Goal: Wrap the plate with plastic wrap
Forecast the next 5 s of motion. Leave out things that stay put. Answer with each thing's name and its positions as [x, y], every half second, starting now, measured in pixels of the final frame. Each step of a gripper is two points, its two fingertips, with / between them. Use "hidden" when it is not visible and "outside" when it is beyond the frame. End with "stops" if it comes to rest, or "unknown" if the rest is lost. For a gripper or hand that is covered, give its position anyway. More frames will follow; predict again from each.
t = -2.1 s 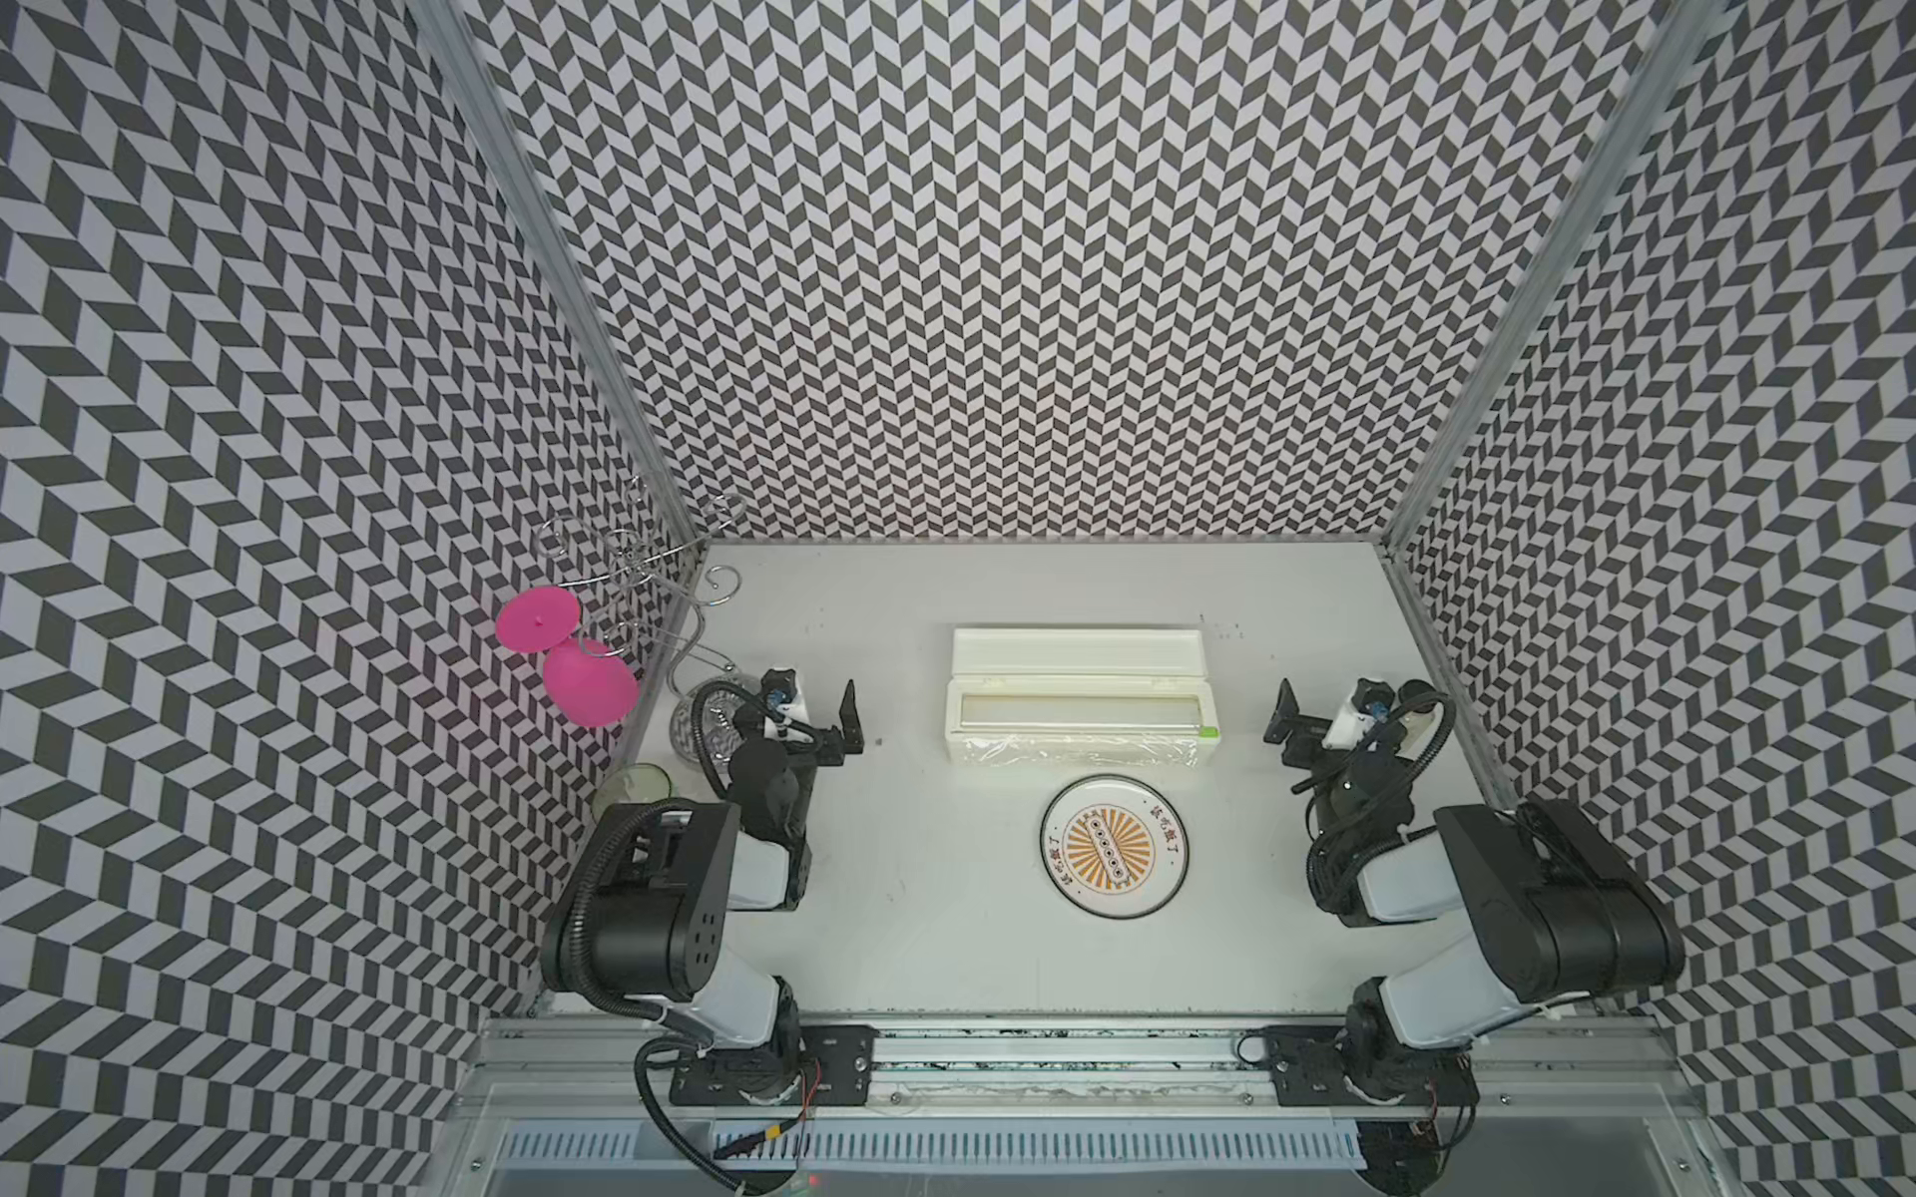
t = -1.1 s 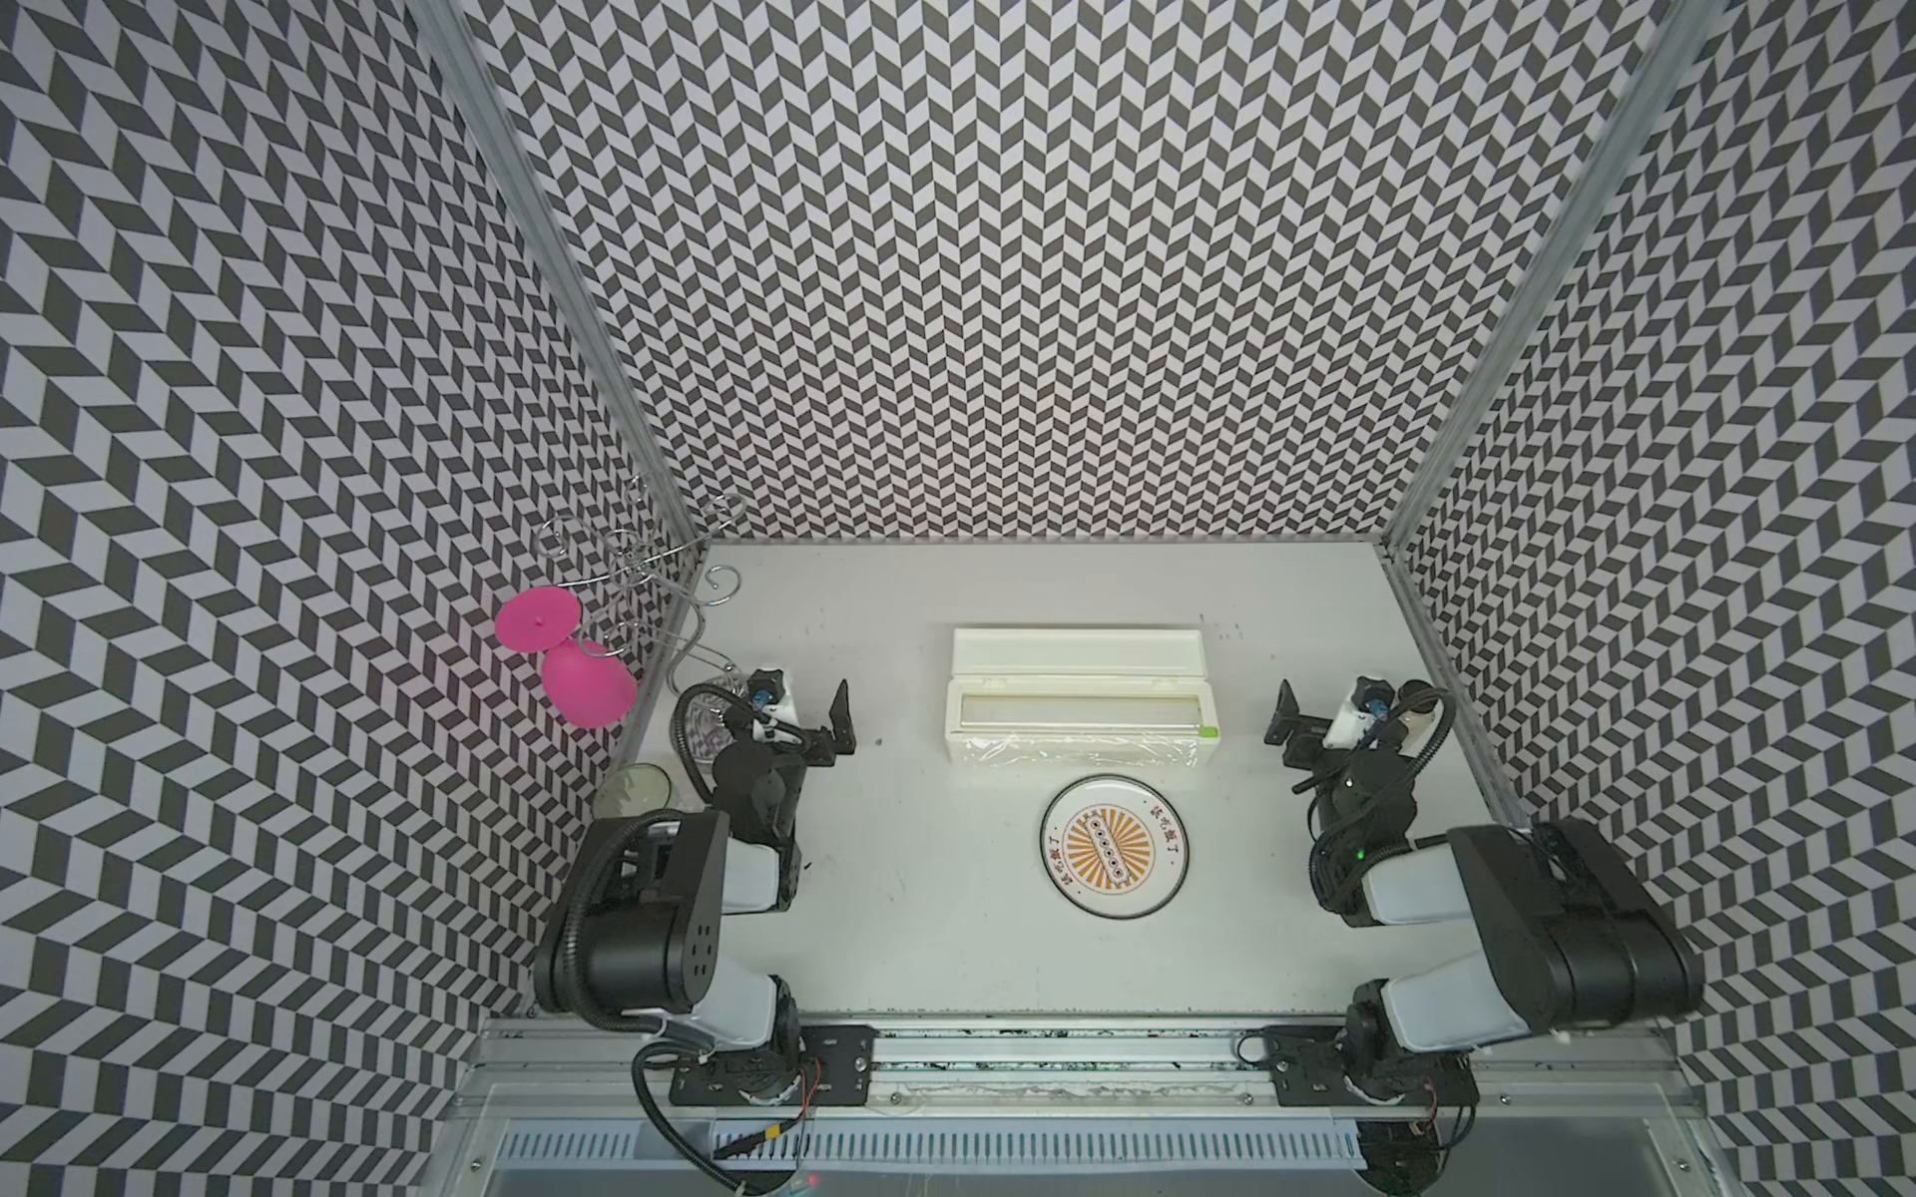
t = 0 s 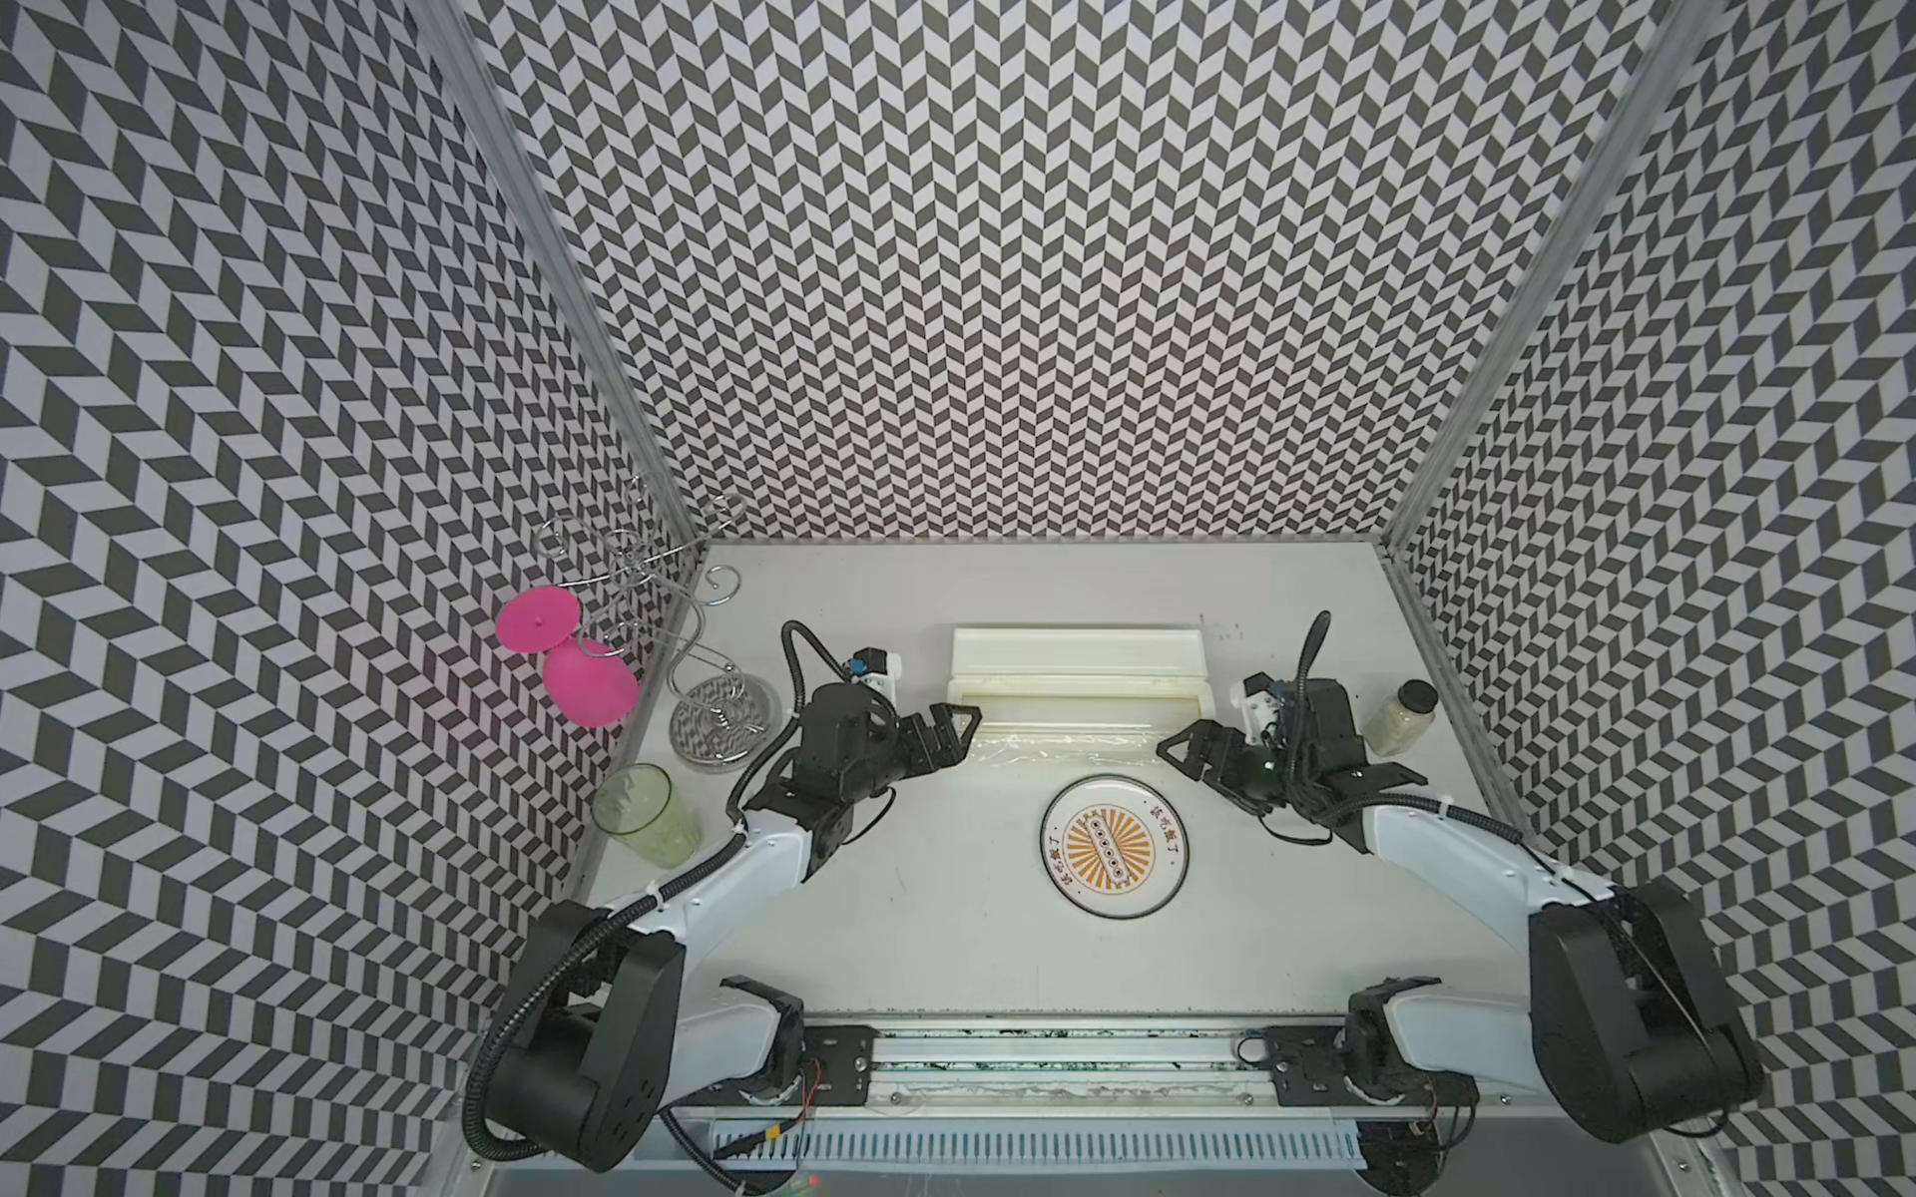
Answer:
white plastic wrap dispenser: [1081, 691] [1085, 683] [1096, 661] stops
clear plastic wrap sheet: [1081, 742] [1082, 734] [1091, 712] [1093, 712] [1093, 712] [1094, 711] [1097, 696] [1099, 653] [1098, 601] [1103, 671] [1110, 748]
robot's left gripper: [929, 727]/[980, 714] [957, 727]/[1000, 710] [949, 709]/[987, 688] [994, 730]/[1022, 719] [988, 745]/[1019, 731] [997, 717]/[1021, 706] [1007, 699]/[1007, 698] [1008, 613]/[1009, 613] [996, 529]/[997, 529] [999, 656]/[1000, 655] [1017, 812]/[1018, 812]
robot's right gripper: [1158, 749]/[1200, 775] [1135, 735]/[1170, 761] [1146, 708]/[1177, 733] [1160, 712]/[1180, 728] [1161, 714]/[1178, 728] [1168, 716]/[1182, 726] [1181, 707]/[1183, 708] [1193, 621]/[1193, 622] [1211, 548]/[1211, 549] [1231, 681]/[1232, 681] [1256, 838]/[1258, 839]

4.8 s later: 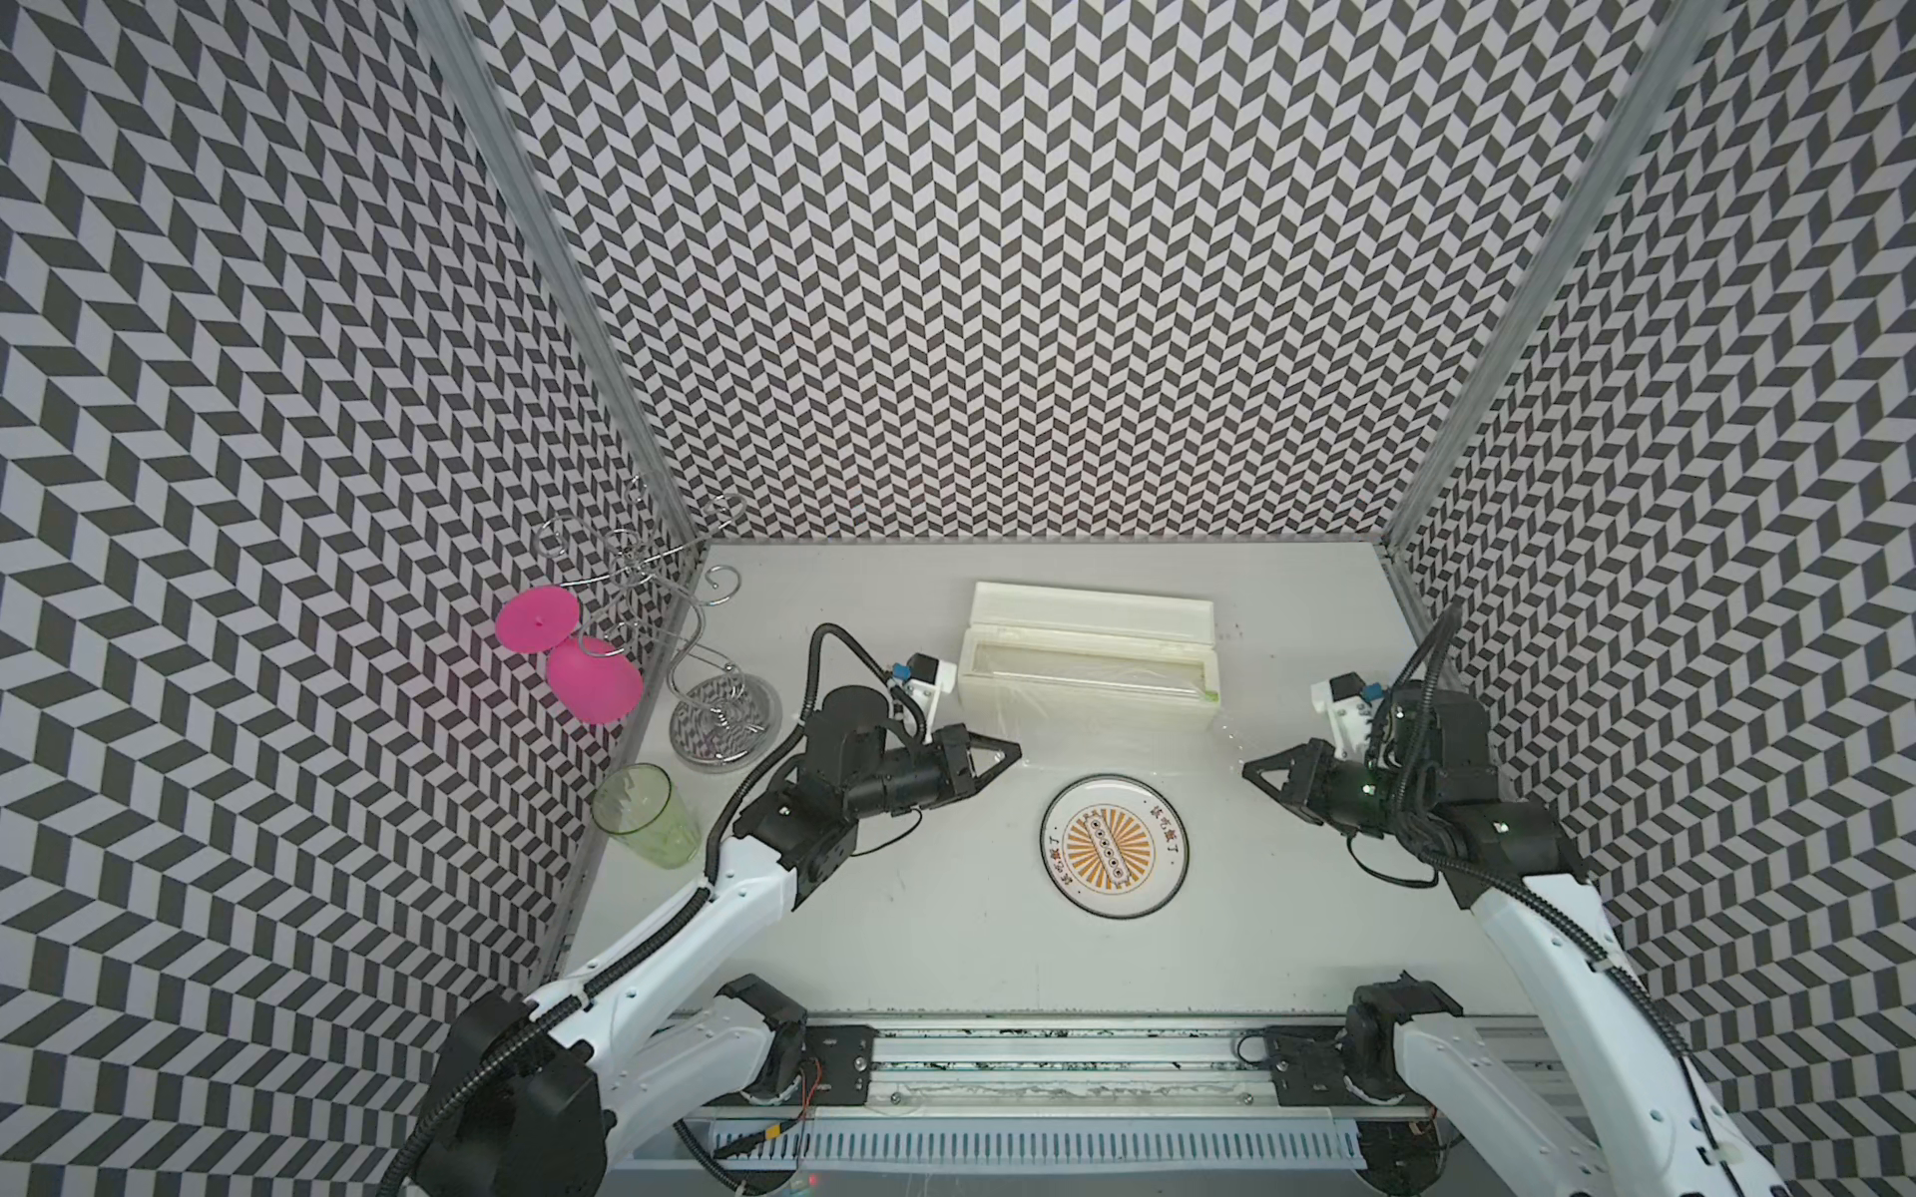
white plastic wrap dispenser: [1093, 649] [1100, 668] [1107, 680] stops
clear plastic wrap sheet: [1111, 724] [1108, 776] [1109, 806] [1111, 819] [1111, 823] [1111, 810] stops
robot's left gripper: [1016, 748]/[1017, 748] [1007, 848]/[1008, 848] [996, 889]/[997, 889] [988, 912]/[988, 912] [997, 893]/[998, 893] [993, 841]/[994, 841] [1015, 821]/[1016, 821] [1015, 818]/[1019, 818] [963, 798]/[981, 793] [995, 845]/[1027, 834] [1027, 860]/[1052, 849]
robot's right gripper: [1247, 769]/[1248, 769] [1239, 894]/[1241, 895] [1229, 943]/[1231, 945] [1228, 954]/[1229, 955] [1219, 947]/[1220, 949] [1197, 896]/[1198, 898] [1193, 869]/[1194, 871] [1189, 856]/[1190, 858] stops

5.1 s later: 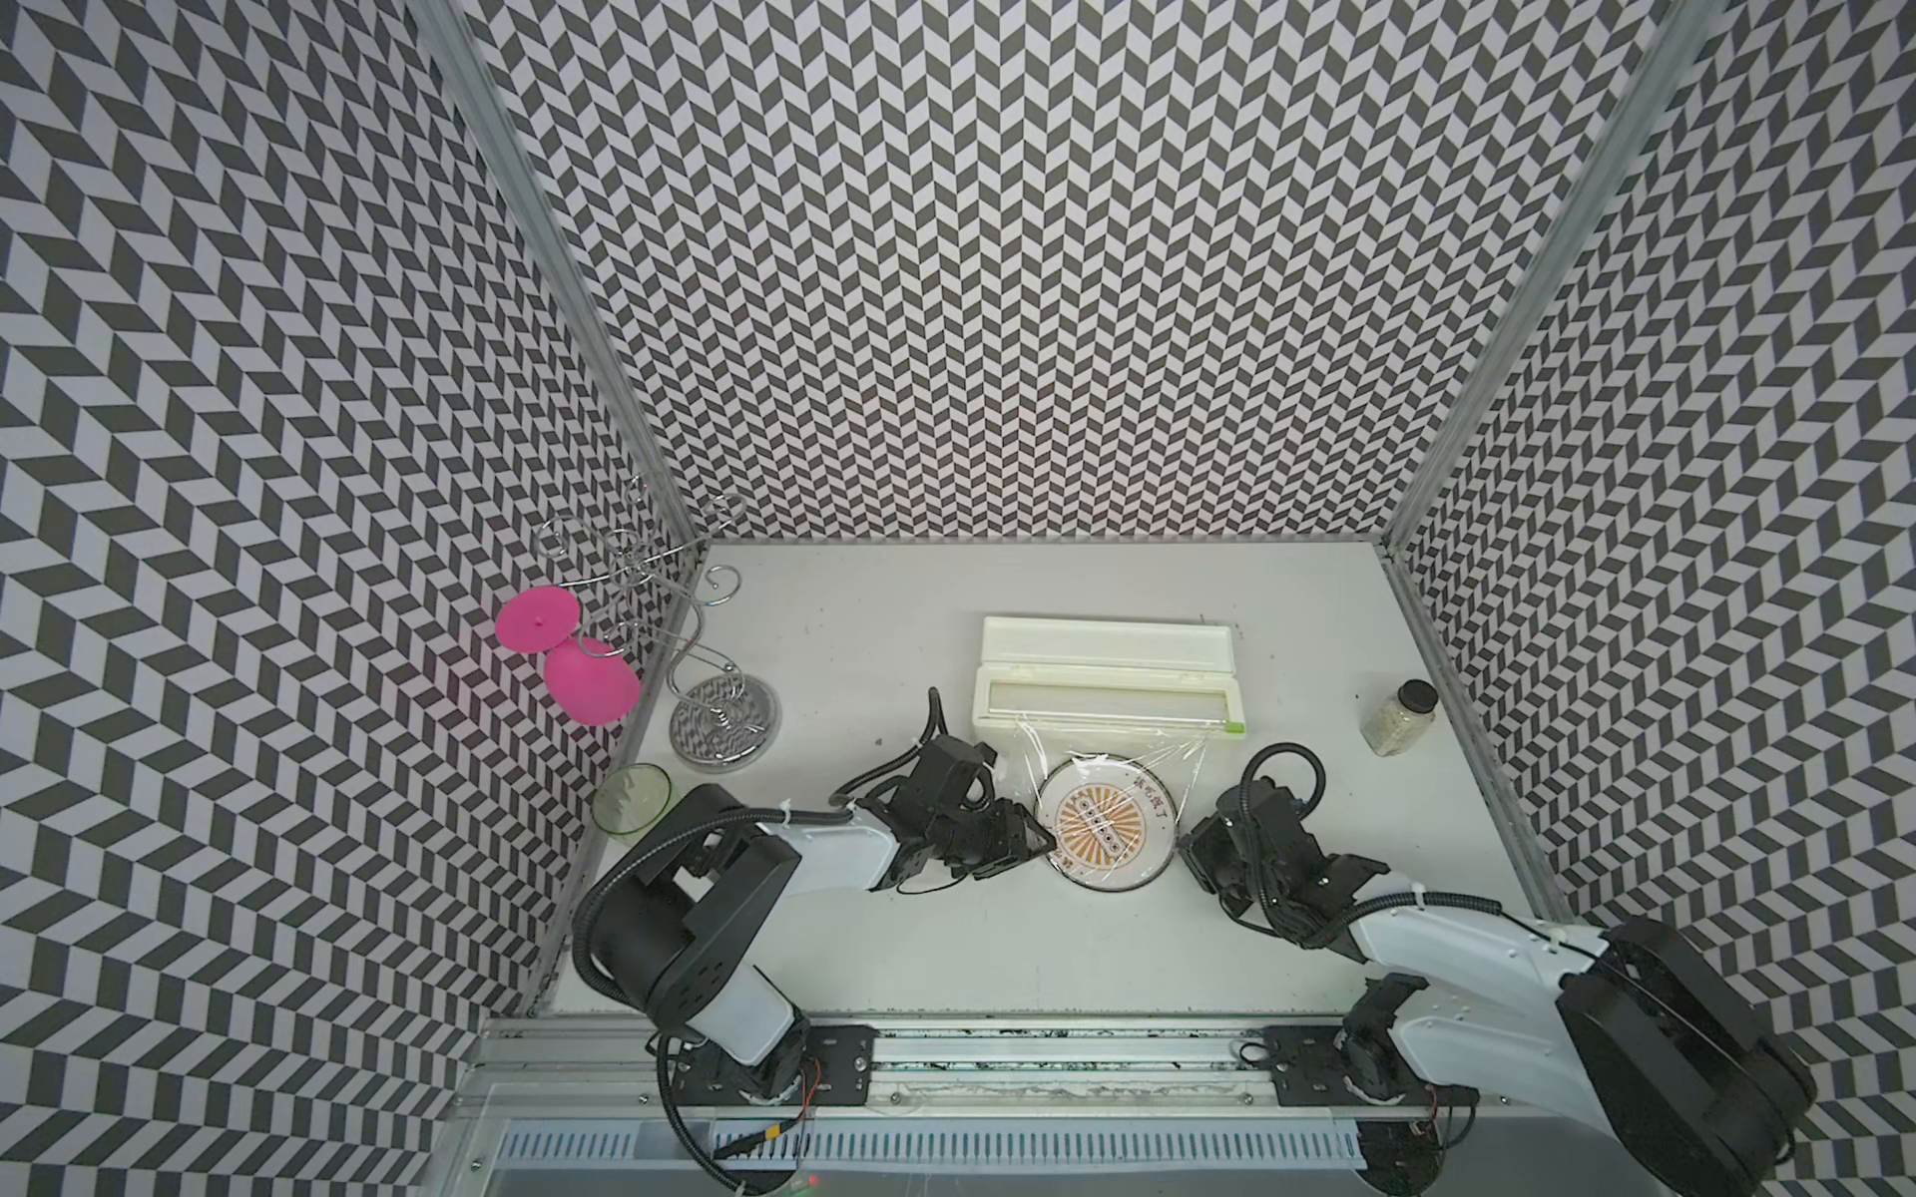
robot's right gripper: [1184, 851]/[1185, 853] [1170, 844]/[1171, 845] [1182, 857]/[1183, 859] [1181, 842]/[1182, 843] [1150, 767]/[1170, 788] [1209, 805]/[1240, 836] [1144, 846]/[1173, 872] [1130, 817]/[1151, 837] [1152, 823]/[1157, 831] [1176, 768]/[1204, 798] [1169, 772]/[1199, 794]

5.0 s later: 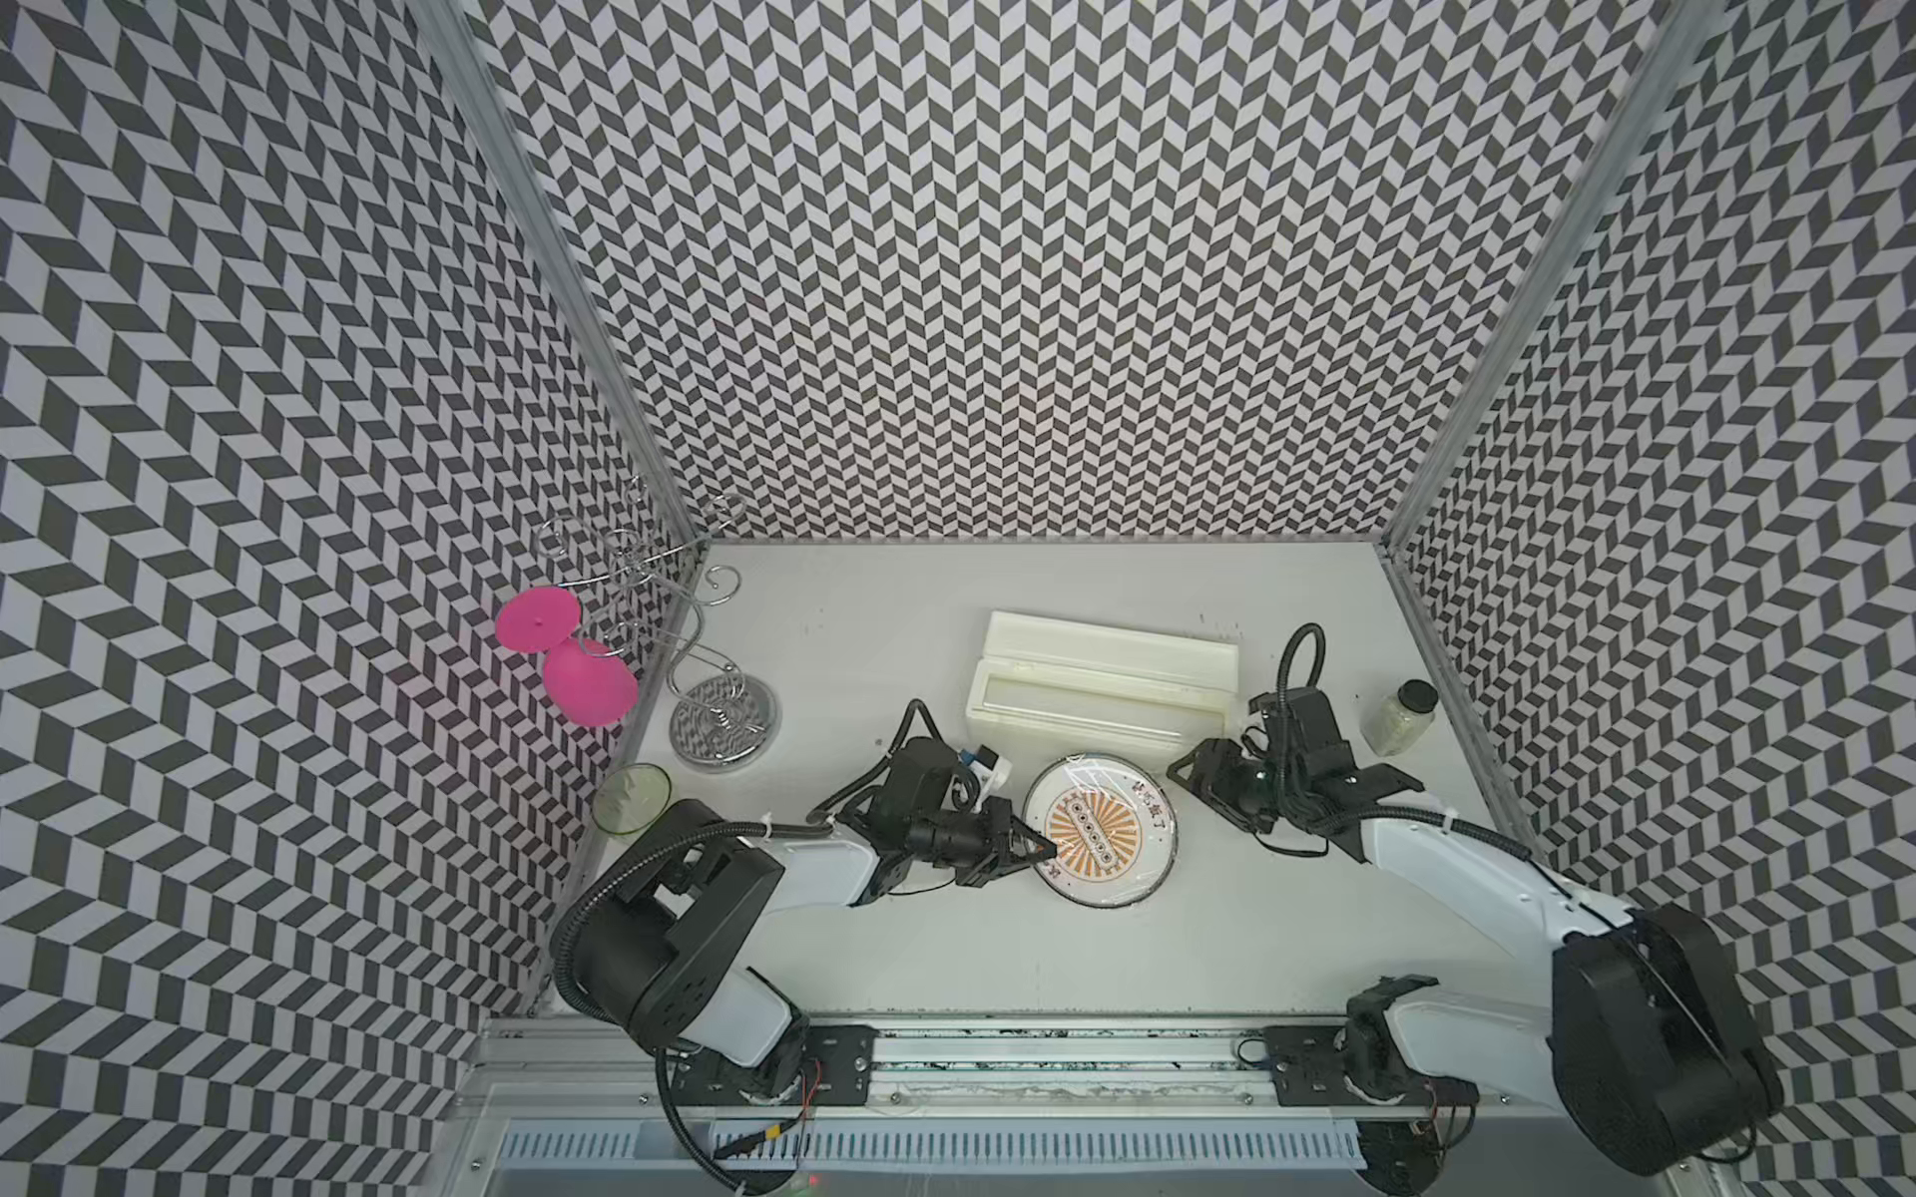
round plate with orange pattern: [1099, 832] [1093, 838] [1093, 838] [1099, 780] [1106, 704] [1102, 727] [1086, 857] [1078, 896] [1077, 900] [1081, 885] [1085, 880]
clear plastic wrap sheet: [1102, 805] [1099, 811] [1099, 811] [1103, 771] [1108, 708] [1104, 717] [1091, 807] [1085, 835] [1084, 834] [1087, 822] [1091, 817]
robot's left gripper: [1054, 856]/[1056, 855] [1048, 864]/[1050, 862] [1047, 864]/[1049, 863] [1051, 832]/[1053, 830] [1069, 694]/[1070, 692] [1058, 747]/[1060, 745] [1027, 905]/[1029, 904] [1023, 935]/[1026, 934] [1029, 925]/[1031, 923] [1035, 909]/[1037, 908] [1036, 908]/[1048, 901]
robot's right gripper: [1169, 772]/[1199, 794] [1192, 799]/[1225, 817] [1143, 870]/[1170, 893] [1147, 835]/[1149, 837] [1173, 688]/[1175, 689] [1168, 735]/[1171, 739] [1183, 741]/[1221, 776] [1139, 734]/[1177, 773] [1128, 702]/[1156, 744] [1171, 696]/[1204, 737] [1210, 673]/[1249, 711]

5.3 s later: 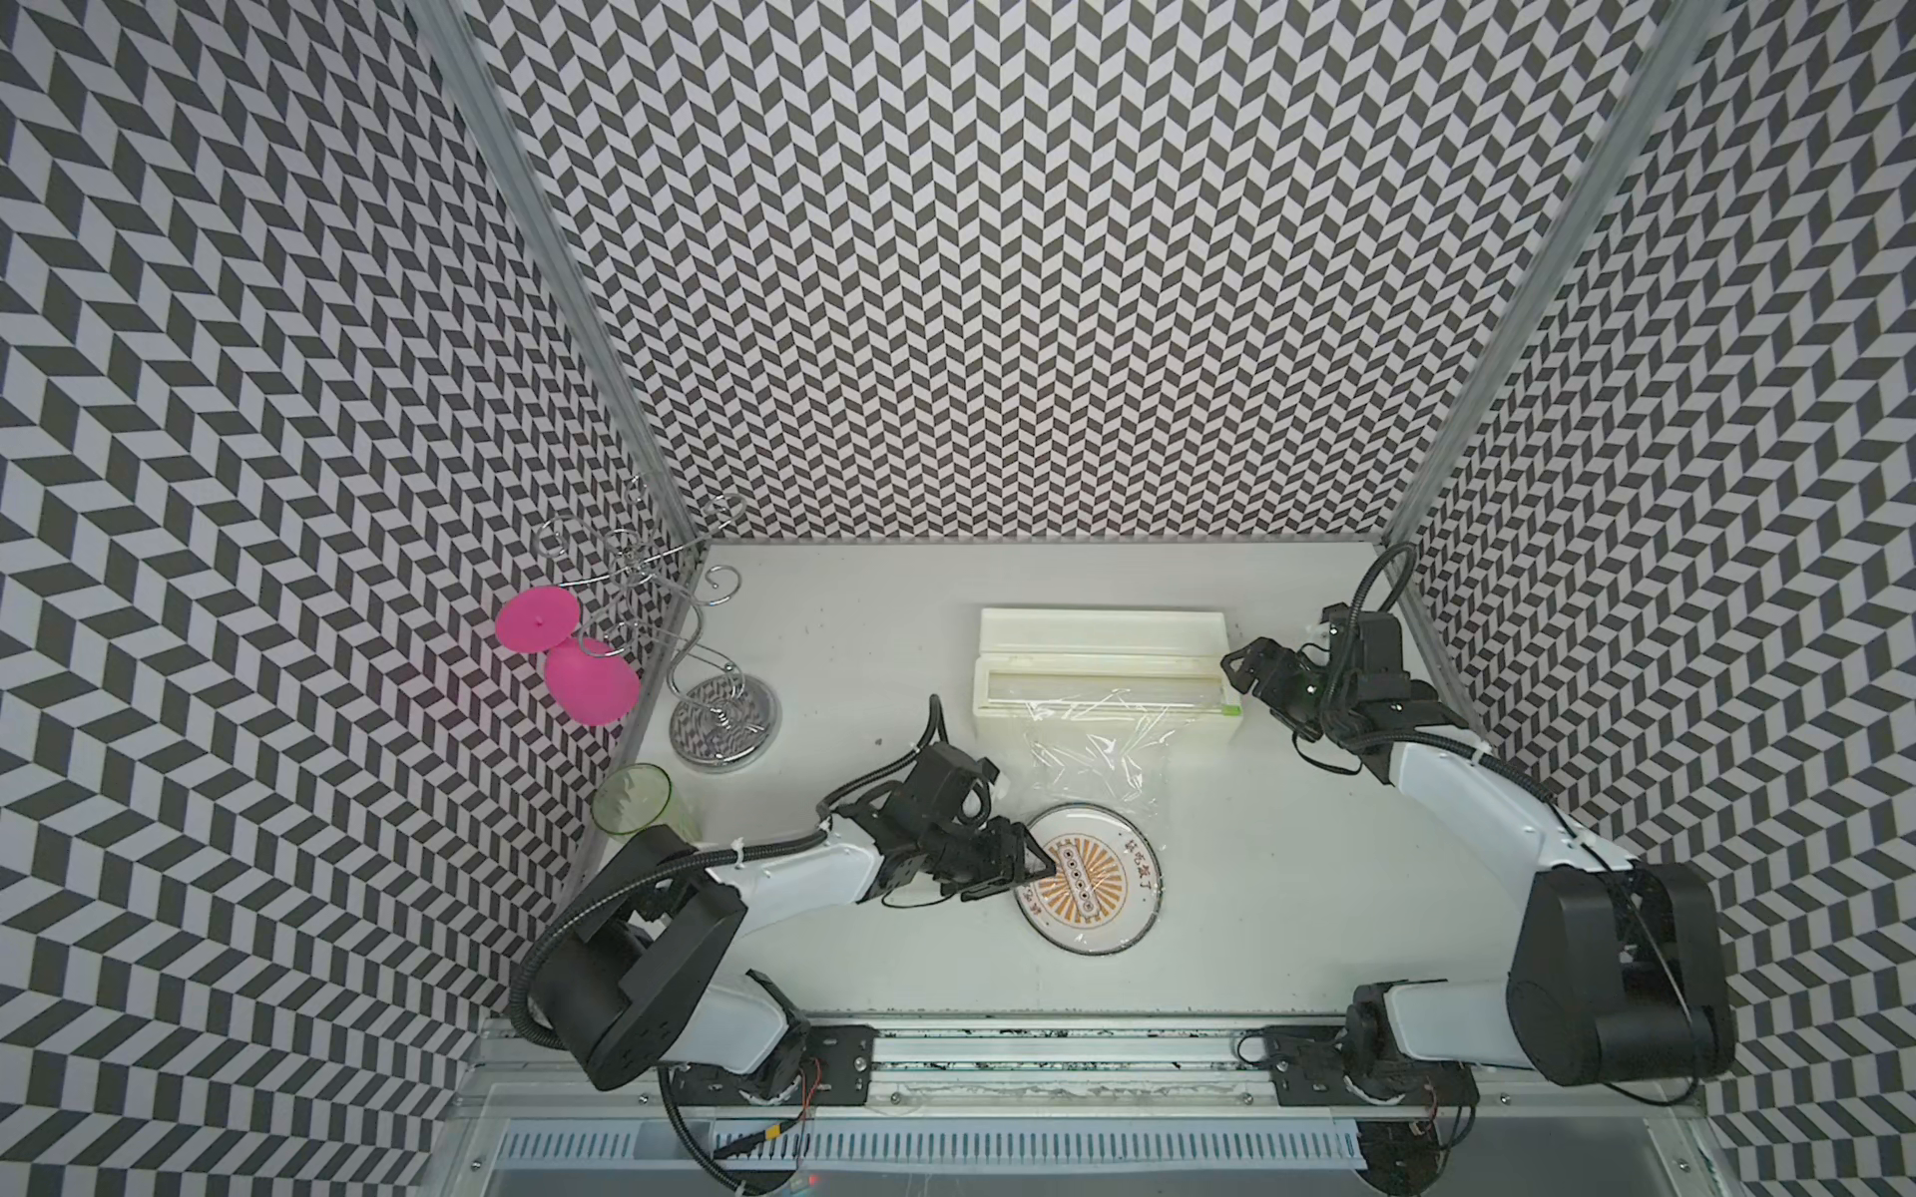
round plate with orange pattern: [1087, 877] [1087, 835] [1087, 835] [1101, 873] [1096, 900] [1071, 890] stops
robot's left gripper: [1022, 881]/[1054, 870] [1059, 732]/[1096, 738] [1009, 795]/[1038, 794] [1034, 861]/[1039, 860] [1029, 921]/[1032, 920] [1002, 918]/[1003, 916] [1000, 924]/[1012, 911] [995, 853]/[1030, 839] [1105, 663]/[1141, 684] [1200, 664]/[1217, 695] [1224, 688]/[1232, 715]
robot's right gripper: [1225, 661]/[1269, 694] [1230, 671]/[1274, 695] [1194, 746]/[1238, 763] [1152, 821]/[1194, 831] [1105, 821]/[1146, 824] [1133, 816]/[1175, 822] [1134, 817]/[1175, 824] [1136, 798]/[1166, 806] [1227, 691]/[1265, 712] [1228, 696]/[1254, 710] [1222, 698]/[1236, 707]

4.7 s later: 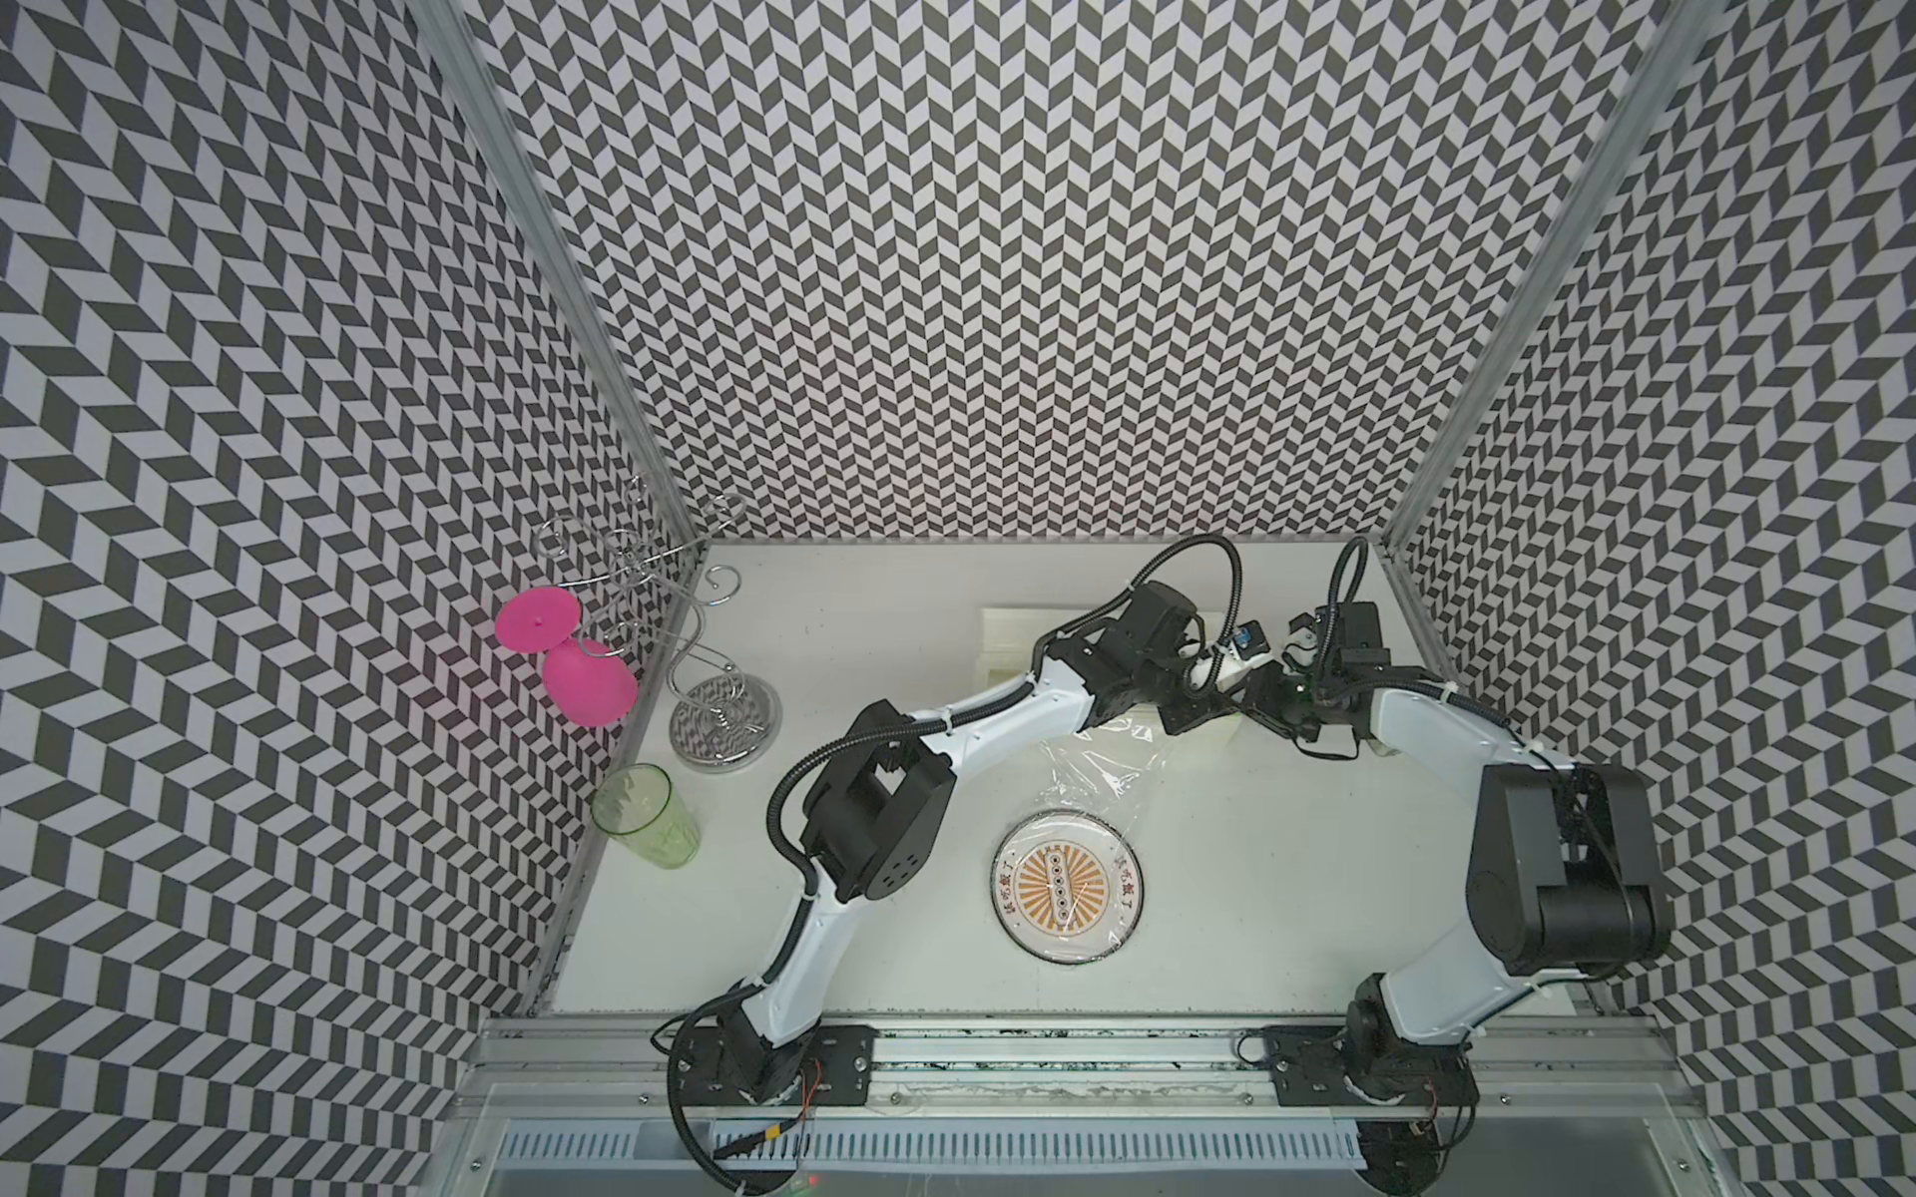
robot's left gripper: [1224, 676]/[1237, 706] [1219, 691]/[1226, 719] [1209, 715]/[1214, 738] [1229, 721]/[1232, 738] [1226, 727]/[1227, 737] [1222, 724]/[1223, 730] [1217, 723]/[1218, 730] [1217, 722]/[1219, 728] [1206, 713]/[1207, 719] [1190, 713]/[1191, 719] [1188, 718]/[1189, 724]
robot's right gripper: [1225, 697]/[1244, 708] [1220, 713]/[1230, 720] [1218, 713]/[1231, 722] [1216, 715]/[1228, 724] [1217, 713]/[1228, 721] [1227, 708]/[1238, 713] [1213, 708]/[1228, 717] [1208, 707]/[1226, 714] [1209, 699]/[1223, 703] [1199, 699]/[1212, 703] [1186, 711]/[1202, 716]

